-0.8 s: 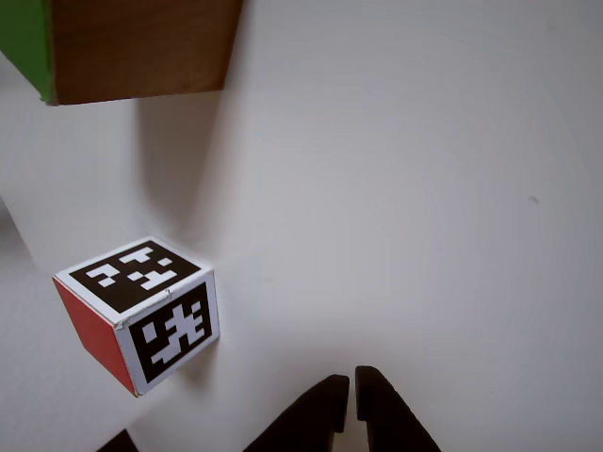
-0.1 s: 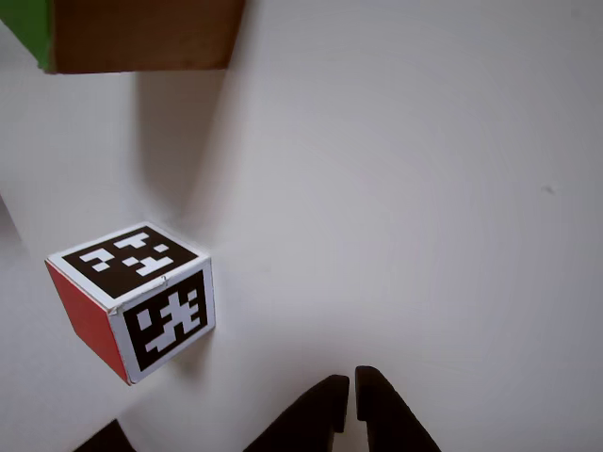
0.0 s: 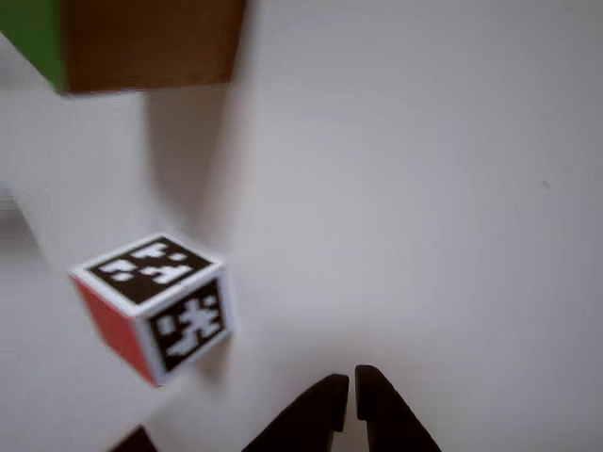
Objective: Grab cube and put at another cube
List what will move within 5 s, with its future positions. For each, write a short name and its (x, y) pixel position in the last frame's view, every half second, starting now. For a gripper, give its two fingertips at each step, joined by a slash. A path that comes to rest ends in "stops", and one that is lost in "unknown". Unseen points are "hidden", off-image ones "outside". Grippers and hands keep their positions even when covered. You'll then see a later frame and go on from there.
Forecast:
wooden cube with green face: (124, 23) (287, 102) (274, 211) (263, 299) (266, 327) (232, 356) (242, 363) (250, 367) stops
black robot gripper: (341, 375)/(364, 366) (221, 360)/(365, 361) (147, 369)/(365, 360) (82, 379)/(365, 361) (80, 380)/(365, 362) (104, 376)/(365, 363) (131, 371)/(365, 363) (151, 367)/(365, 363) stops

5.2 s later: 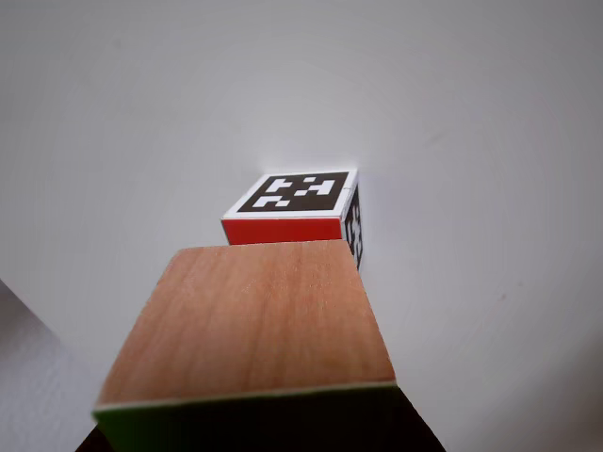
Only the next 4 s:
wooden cube with green face: (250, 367) (250, 367) (250, 367) (248, 359) (235, 332) (235, 293) (275, 250) (161, 273) (56, 315)
black robot gripper: (151, 367)/(365, 363) (151, 367)/(365, 363) (151, 367)/(365, 363) (144, 368)/(365, 361) (96, 378)/(365, 360) (59, 387)/(364, 361) (110, 376)/(364, 363) (255, 373)/(364, 365) (338, 375)/(364, 367)

